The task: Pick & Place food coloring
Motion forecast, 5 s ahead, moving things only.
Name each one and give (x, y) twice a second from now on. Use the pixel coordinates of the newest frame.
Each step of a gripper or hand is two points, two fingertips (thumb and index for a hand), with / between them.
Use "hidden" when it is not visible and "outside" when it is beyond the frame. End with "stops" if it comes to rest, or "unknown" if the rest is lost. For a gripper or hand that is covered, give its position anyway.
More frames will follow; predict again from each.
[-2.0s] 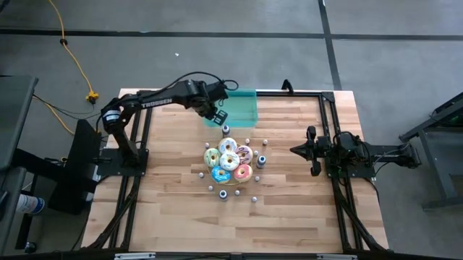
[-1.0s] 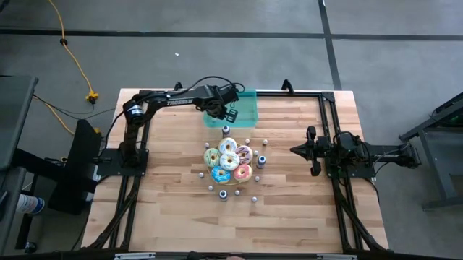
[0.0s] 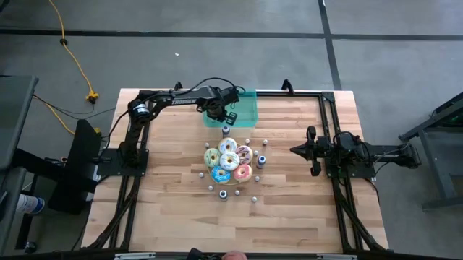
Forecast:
robot's left gripper: (218, 117)/(220, 117) (218, 117)/(221, 118) (217, 116)/(221, 118) (218, 116)/(222, 118) (221, 107)/(228, 112) (225, 107)/(231, 115) (225, 115)/(226, 125) (225, 122)/(224, 132) stops

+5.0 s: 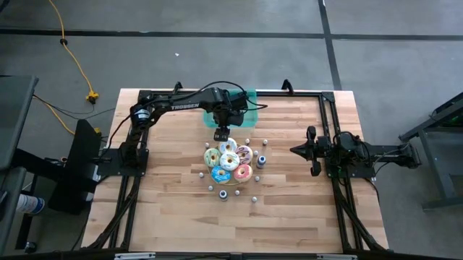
blue food coloring bottle: hidden hidden hidden hidden hidden (227, 116) (228, 107) (229, 97) (228, 93) (226, 96) (225, 97)
human hand: outside outside outside outside outside outside outside outside (227, 235)/(221, 238) (236, 231)/(229, 235) (239, 227)/(231, 232)
robot's left gripper: (227, 124)/(226, 133) (227, 125)/(226, 131) (226, 125)/(225, 130) (227, 121)/(226, 126) (226, 116)/(226, 120) (224, 109)/(224, 113) (215, 92)/(218, 95) (220, 87)/(224, 89) stops

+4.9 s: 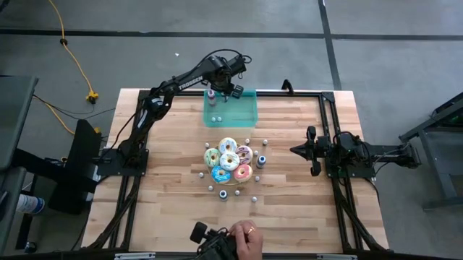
robot's left gripper: (221, 90)/(225, 92) (220, 92)/(224, 94) (220, 94)/(225, 96) (220, 93)/(225, 96) (219, 91)/(224, 94) (225, 83)/(230, 87) (220, 83)/(228, 92) (209, 100)/(216, 112) (199, 120)/(202, 133) (203, 131)/(197, 142) (208, 138)/(199, 147)

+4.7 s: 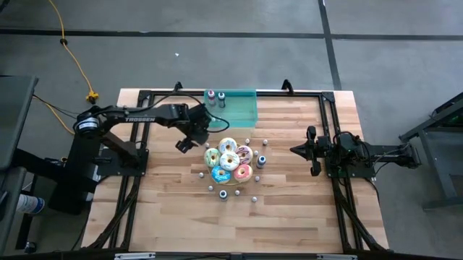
robot's left gripper: (207, 135)/(198, 145) (210, 138)/(201, 147) (214, 137)/(205, 147) (211, 140)/(202, 150) (213, 139)/(204, 148) (211, 142)/(205, 148) (210, 143)/(205, 149) (210, 142)/(206, 148) (209, 144)/(207, 146) (207, 142)/(206, 143) (208, 130)/(208, 131)

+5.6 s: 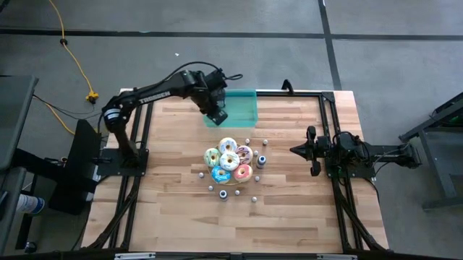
human hand: outside (236, 259)/(228, 259) (242, 258)/(234, 258) (245, 257)/(237, 258) (245, 257)/(237, 258) (245, 257)/(237, 258) (244, 256)/(236, 258) (243, 256)/(236, 258) (242, 256)/(235, 258) (245, 257)/(238, 259) outside
robot's left gripper: (216, 116)/(217, 116) (224, 110)/(225, 111) (225, 112)/(226, 113) (226, 114)/(227, 114) (225, 114)/(226, 115) (225, 117)/(227, 117) (226, 118)/(227, 118) (225, 118)/(228, 119) (224, 116)/(229, 119) (226, 104)/(232, 108) (219, 103)/(225, 107)

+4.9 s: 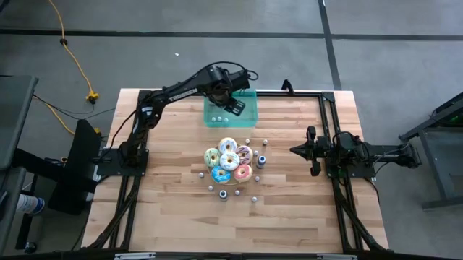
robot's left gripper: (222, 103)/(228, 107) (207, 110)/(213, 115) (189, 138)/(196, 141) (186, 155)/(192, 158) (190, 170)/(197, 172) (198, 173)/(205, 174) (198, 174)/(205, 175) (197, 173)/(204, 175) (198, 174)/(205, 176) stops

